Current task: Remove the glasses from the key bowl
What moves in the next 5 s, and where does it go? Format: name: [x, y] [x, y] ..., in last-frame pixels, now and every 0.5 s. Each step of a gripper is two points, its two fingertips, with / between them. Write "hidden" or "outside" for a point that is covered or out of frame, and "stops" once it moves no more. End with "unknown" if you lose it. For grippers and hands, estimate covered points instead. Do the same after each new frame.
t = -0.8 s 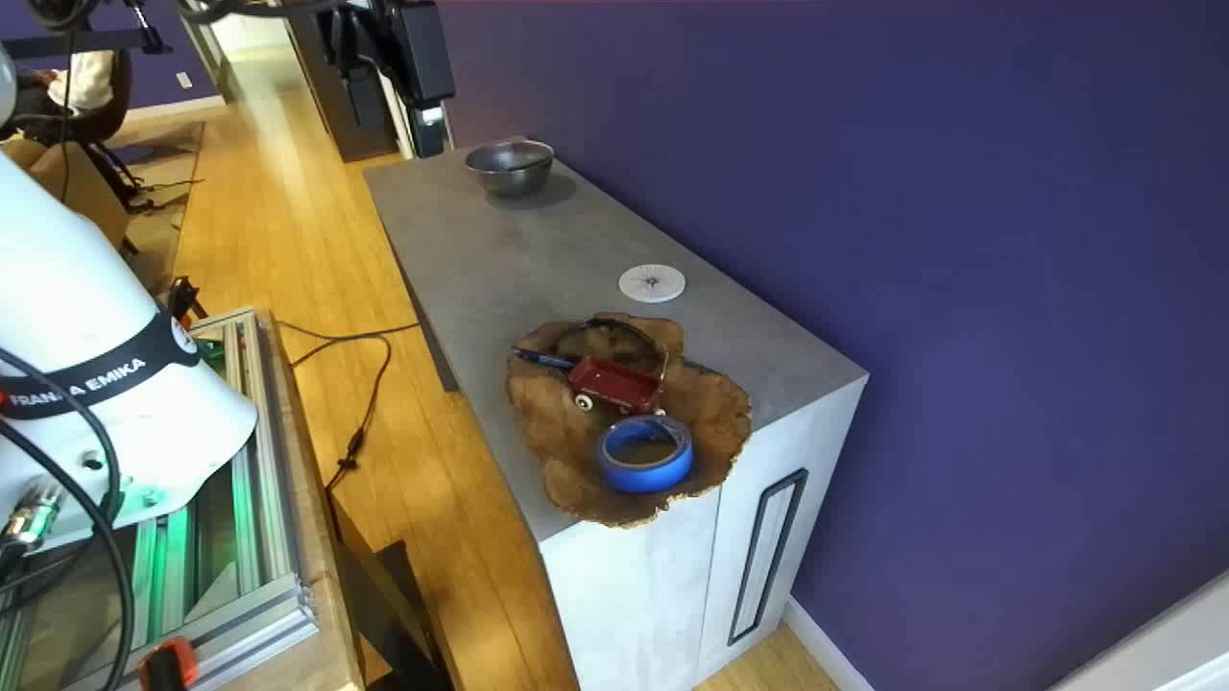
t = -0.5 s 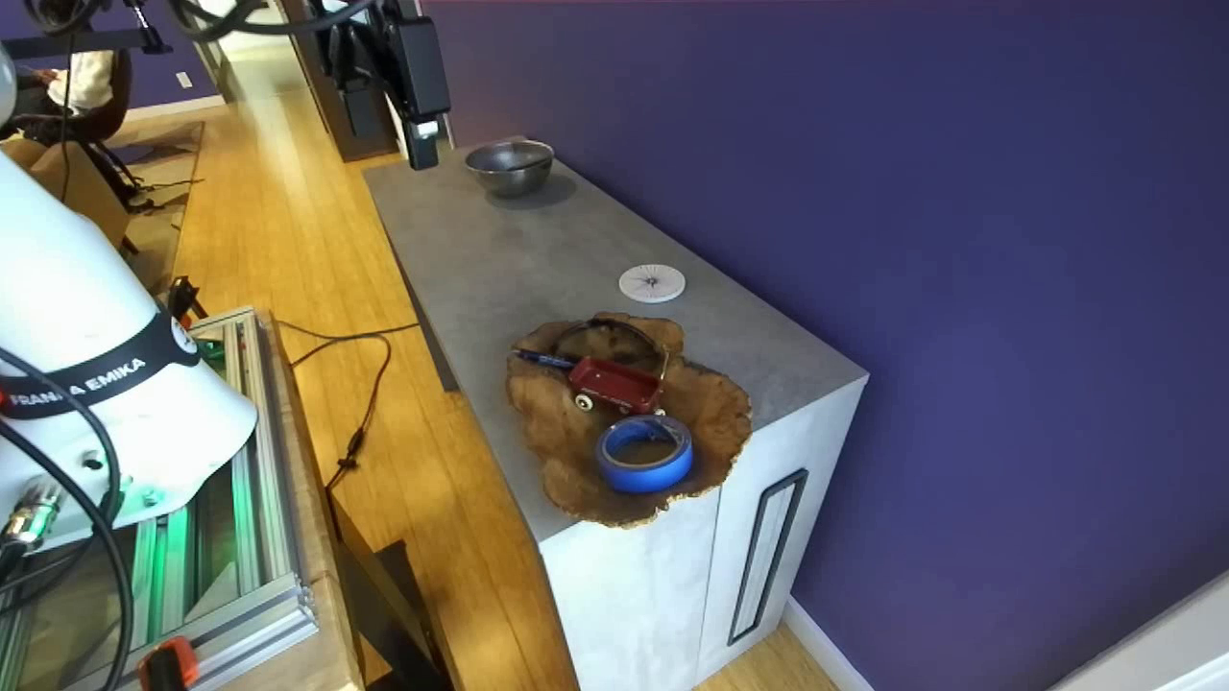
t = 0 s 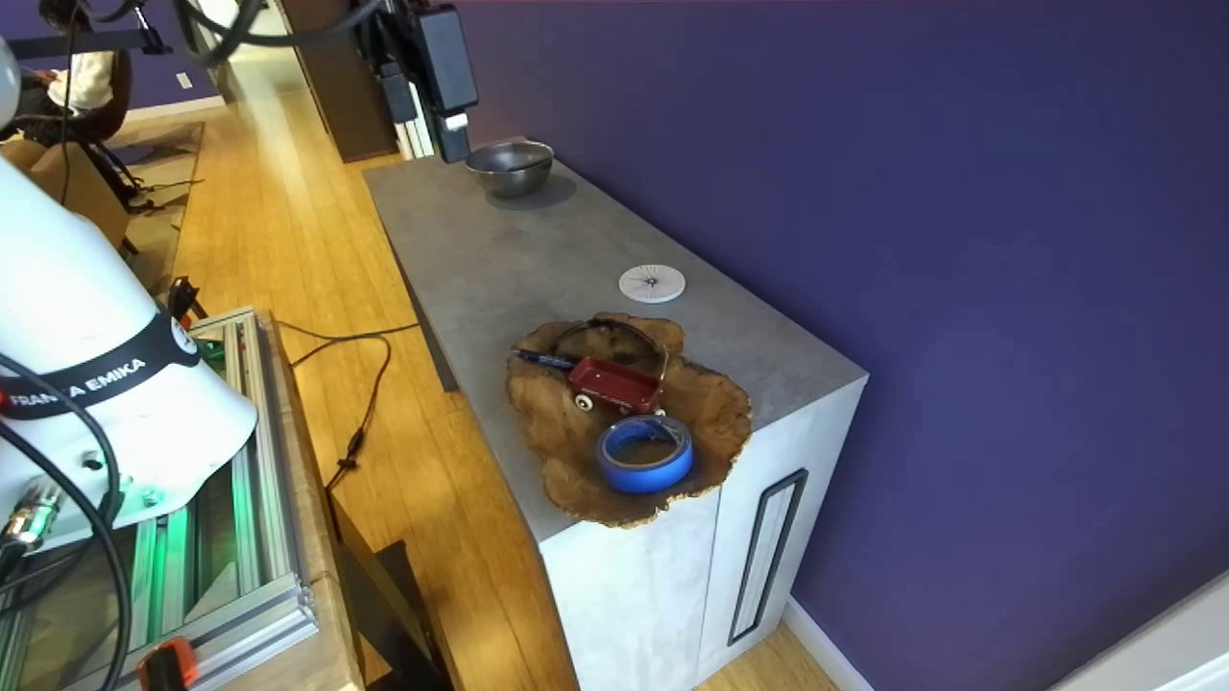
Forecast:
blue pen: [563, 365] [563, 365] [563, 365] [563, 365] [563, 365] [563, 365] hidden hidden hidden [587, 357] [588, 357]
gripper: [460, 159]/[414, 124] [540, 187]/[490, 137] [549, 208]/[505, 154] [595, 283]/[563, 227] [607, 313]/[577, 255] [593, 358]/[565, 297] [589, 355]/[559, 304] [589, 346]/[568, 314] [602, 353]/[567, 298] [600, 325]/[562, 274] [593, 325]/[565, 287]

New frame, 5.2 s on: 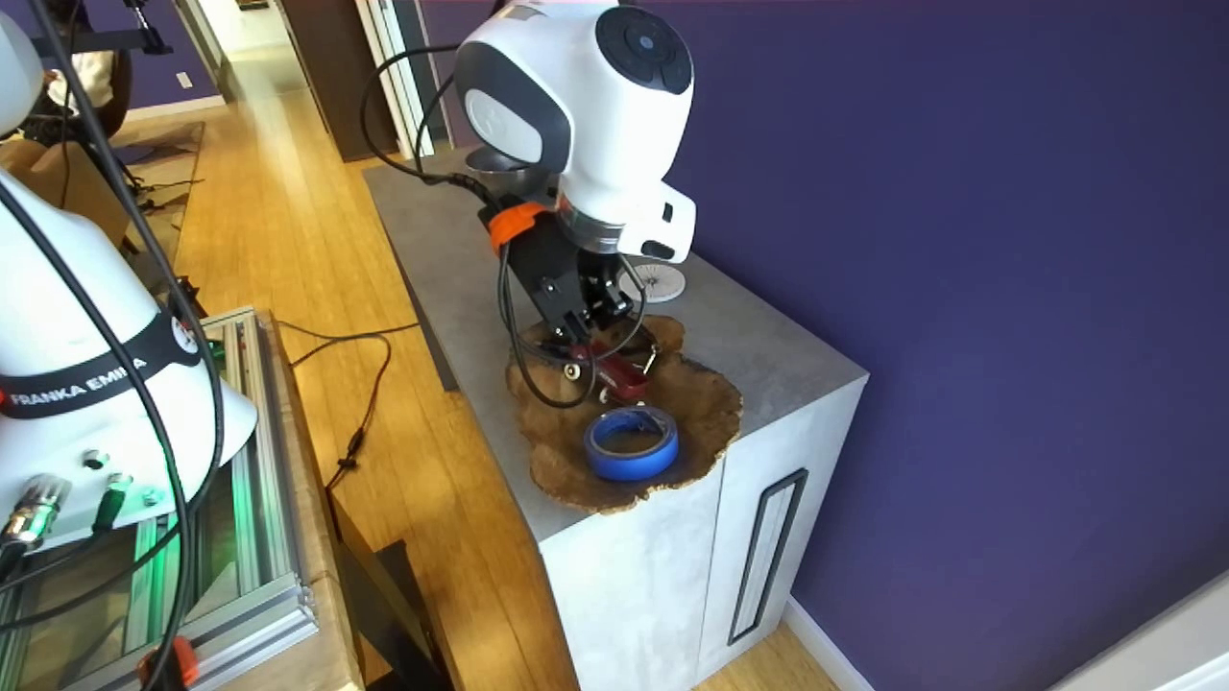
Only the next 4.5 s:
black glasses: [609, 340] [609, 315] [609, 291] [588, 224] [590, 191] [581, 159] [568, 153] [560, 170] [556, 197] [552, 212]
gripper: [590, 328]/[565, 290] [583, 322]/[574, 307] [589, 307]/[584, 301] [557, 222]/[551, 219] [571, 213]/[563, 211] [564, 165]/[556, 164] [566, 158]/[559, 158] [549, 182]/[543, 183] [552, 212]/[547, 212] [550, 209]/[528, 210]

